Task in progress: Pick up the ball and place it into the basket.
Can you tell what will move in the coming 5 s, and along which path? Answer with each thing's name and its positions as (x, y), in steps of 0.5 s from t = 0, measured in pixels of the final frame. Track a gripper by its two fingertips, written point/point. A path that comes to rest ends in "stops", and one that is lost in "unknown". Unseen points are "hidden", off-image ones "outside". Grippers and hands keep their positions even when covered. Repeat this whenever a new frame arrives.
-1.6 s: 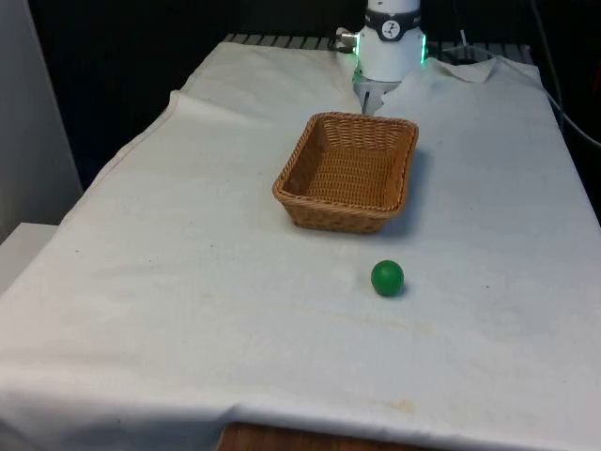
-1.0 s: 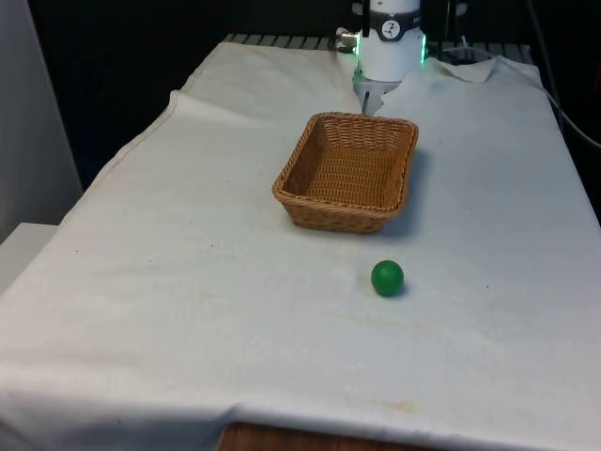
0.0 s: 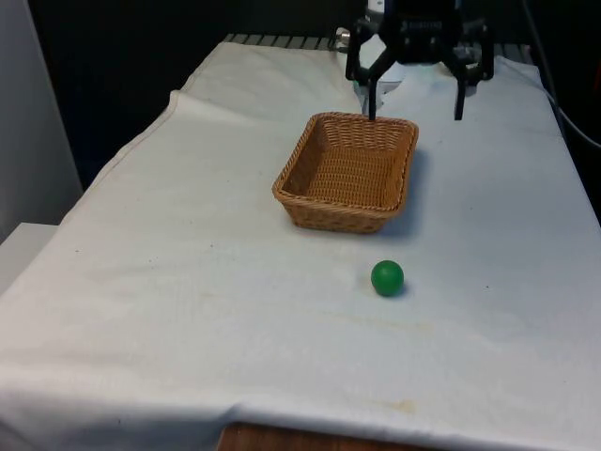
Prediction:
green ball: (387, 278) (387, 278) (387, 278) (387, 278) (387, 278) (387, 278) (388, 270) (388, 261) (385, 243) (375, 208) (364, 175)
black two-finger gripper: (372, 119)/(458, 119) (371, 155)/(454, 156) (370, 190)/(451, 192) (354, 222)/(430, 222) (348, 253)/(422, 250) (351, 283)/(424, 279) (358, 279)/(419, 276) (366, 276)/(413, 273) (366, 259)/(405, 257) (357, 224)/(395, 221) (347, 191)/(384, 187)

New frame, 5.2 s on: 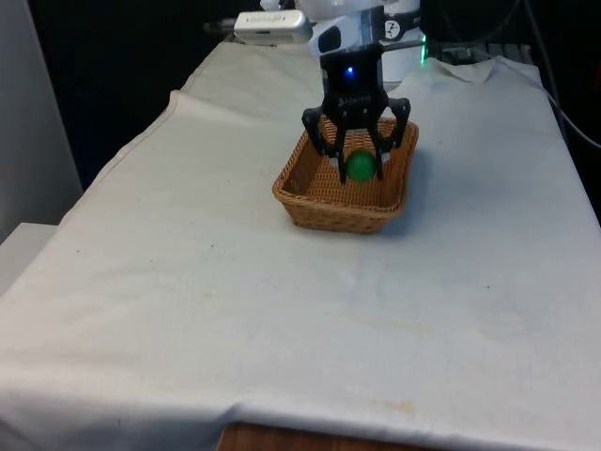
green ball: (361, 166) (352, 152) (347, 155) (345, 159) (345, 172) (342, 181) (339, 189) (342, 193) (368, 196) (375, 196) (376, 195)
black two-finger gripper: (343, 182)/(380, 179) (335, 168)/(371, 165) (331, 171)/(364, 169) (329, 174)/(362, 172) (327, 184)/(361, 183) (322, 175)/(366, 173) (316, 161)/(374, 157) (312, 145)/(375, 141) (310, 125)/(372, 124) (312, 108)/(376, 107) (317, 103)/(381, 103)

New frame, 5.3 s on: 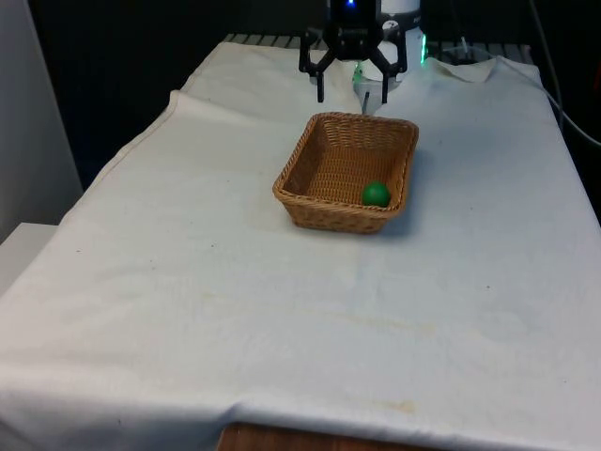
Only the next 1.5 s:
black two-finger gripper: (320, 101)/(384, 102) (331, 97)/(394, 99) (345, 92)/(409, 94) (351, 82)/(418, 82)

